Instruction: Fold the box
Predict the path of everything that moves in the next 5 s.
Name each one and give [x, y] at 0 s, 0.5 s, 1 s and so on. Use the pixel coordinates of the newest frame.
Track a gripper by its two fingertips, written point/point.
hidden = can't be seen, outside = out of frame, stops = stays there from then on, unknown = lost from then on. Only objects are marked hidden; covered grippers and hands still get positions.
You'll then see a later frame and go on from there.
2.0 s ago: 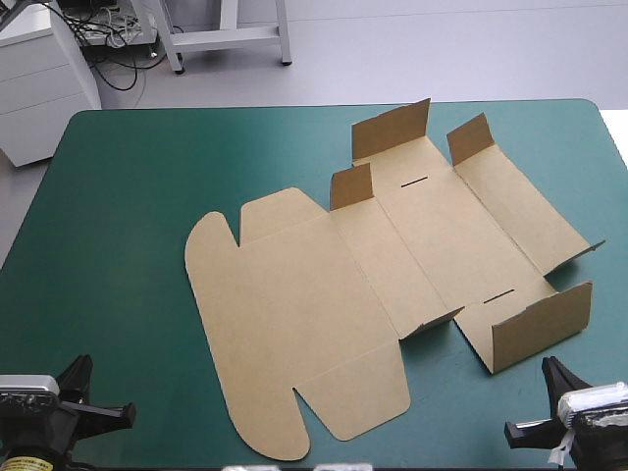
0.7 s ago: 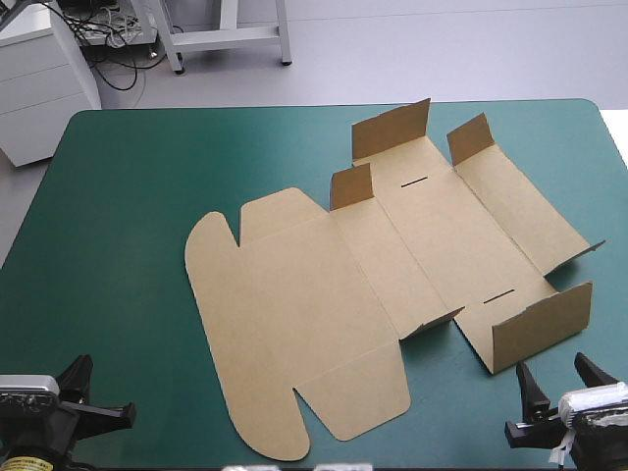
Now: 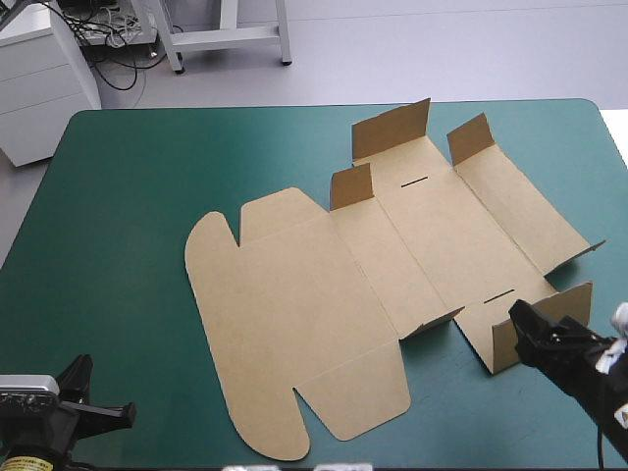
brown cardboard box: [383, 280] [383, 280] [383, 280] [382, 280] [365, 281] [347, 284] [334, 302] [344, 298] [334, 301] [335, 307] [335, 312]
right gripper: [512, 310]/[522, 301] [463, 281]/[476, 270] [440, 296]/[461, 293] [424, 293]/[447, 325] [424, 302]/[438, 319] [425, 308]/[430, 312] [416, 264]/[421, 264] [380, 206]/[383, 201] [352, 195]/[354, 189] [359, 186]/[367, 173] [367, 177]/[381, 158]

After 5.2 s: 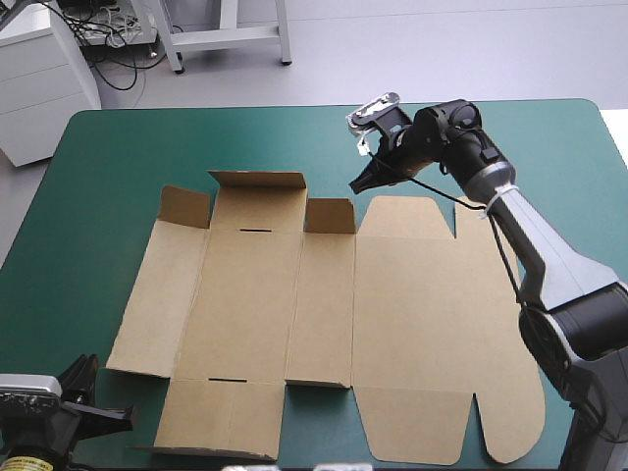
left gripper: [83, 355]/[95, 355] [56, 342]/[100, 343] [30, 328]/[104, 329] [39, 300]/[100, 292] [117, 337]/[137, 291] [121, 299]/[138, 288] [123, 306]/[149, 295] [145, 314]/[173, 305] [165, 314]/[183, 308] [168, 310]/[174, 308] [182, 275]/[188, 275]
right gripper: [369, 175]/[385, 153] [418, 212]/[442, 191] [465, 250]/[498, 230] [491, 319]/[543, 305] [517, 361]/[576, 356] [531, 372]/[590, 364] [535, 371]/[593, 364] [537, 372]/[596, 364] stops

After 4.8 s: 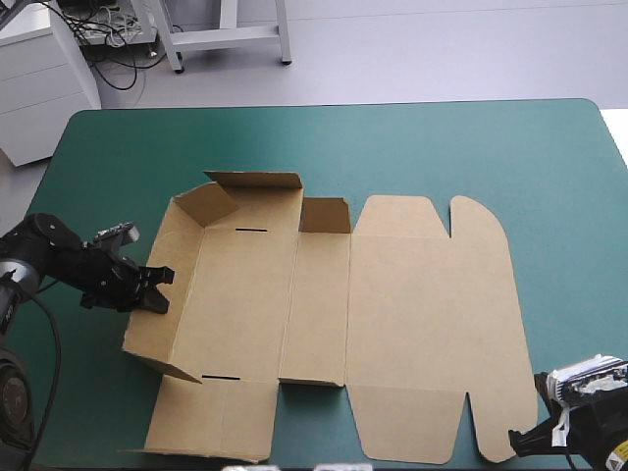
brown cardboard box: [336, 312] [330, 318] [331, 317] [343, 314] [345, 321] [341, 322] stops
left gripper: [162, 310]/[168, 308] [202, 238]/[208, 240] [261, 193]/[263, 197] [292, 183]/[293, 190] [296, 182]/[296, 188] [296, 194]/[296, 201] stops
right gripper: [537, 375]/[596, 366] [543, 375]/[600, 366] [546, 374]/[603, 365] [547, 376]/[604, 367] [548, 380]/[605, 369] [548, 380]/[605, 369] [531, 380]/[586, 372] [520, 327]/[557, 328] [491, 192]/[507, 195] [471, 141]/[485, 141] [459, 168]/[476, 167]

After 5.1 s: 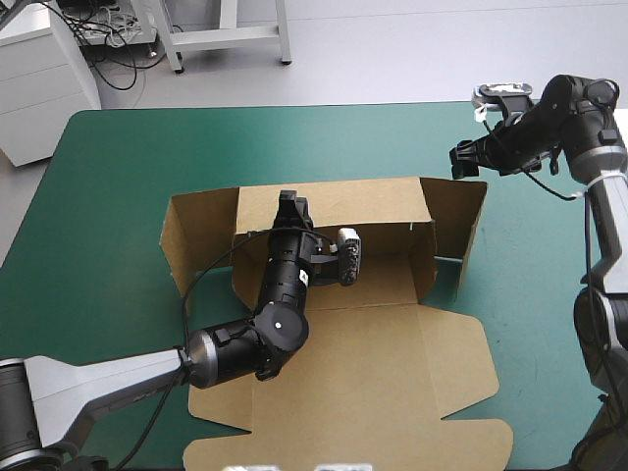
brown cardboard box: [339, 322] [336, 322] [335, 322] [335, 322] [335, 322] [335, 322] [334, 322] [331, 322] [326, 323] [327, 323] [335, 320]
left gripper: [295, 197]/[295, 204] [295, 197]/[295, 204] [295, 197]/[295, 204] [295, 197]/[295, 204] [294, 197]/[294, 204] [294, 197]/[294, 204] [294, 197]/[294, 204] [293, 197]/[293, 203] [291, 195]/[291, 202] [293, 195]/[292, 215] [298, 196]/[296, 236]
right gripper: [457, 174]/[474, 172] [458, 209]/[475, 214] [447, 229]/[461, 234] [435, 249]/[447, 253] [425, 254]/[435, 259] [417, 259]/[428, 264] [400, 270]/[412, 277] [398, 267]/[411, 271] [406, 254]/[419, 251] [408, 250]/[421, 246] [410, 247]/[422, 244]

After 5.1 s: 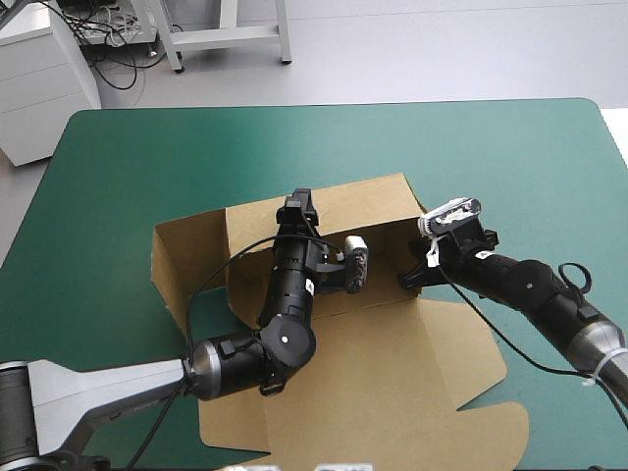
brown cardboard box: [337, 320] [342, 310] [346, 301] [347, 300] [346, 301] [346, 300] [349, 275] [355, 280] [360, 320] [366, 322] [364, 317]
left gripper: [298, 196]/[296, 239] [269, 202]/[258, 246] [239, 207]/[221, 252] [189, 215]/[172, 239] [134, 224]/[122, 223] [83, 233]/[74, 207] [72, 235]/[70, 210] [71, 236]/[70, 211] [72, 236]/[71, 212] [71, 236]/[70, 211] [72, 240]/[70, 213]
right gripper: [410, 246]/[422, 243] [409, 227]/[420, 224] [408, 208]/[417, 206] [407, 206]/[416, 203] [406, 206]/[415, 203] [406, 205]/[415, 202] [426, 170]/[436, 168] [442, 168]/[453, 166] [438, 218]/[448, 216] [430, 213]/[440, 211] [409, 211]/[453, 210]

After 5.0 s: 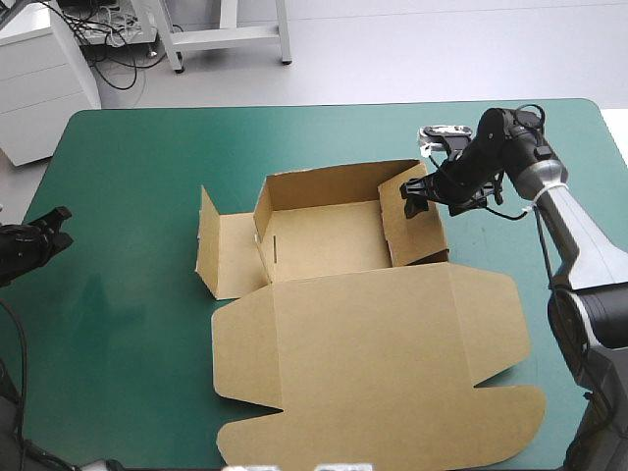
brown cardboard box: [364, 317] [364, 317] [364, 317] [364, 317] [364, 317] [364, 317] [364, 317] [368, 316] [375, 291] [364, 271] [347, 267]
left gripper: [72, 240]/[70, 213] [74, 241]/[71, 213] [74, 243]/[72, 215] [75, 243]/[72, 215] [76, 242]/[73, 215] [76, 242]/[73, 215] [77, 242]/[73, 215] [83, 241]/[76, 213] [94, 237]/[82, 213] [116, 237]/[102, 214] [146, 237]/[133, 214]
right gripper: [408, 214]/[453, 212] [422, 167]/[439, 168] [417, 185]/[432, 187] [410, 202]/[440, 201] [405, 217]/[449, 213] [408, 217]/[459, 214] [408, 227]/[454, 223] [427, 225]/[439, 222] [452, 193]/[464, 189] [462, 169]/[474, 166] [456, 161]/[469, 158]

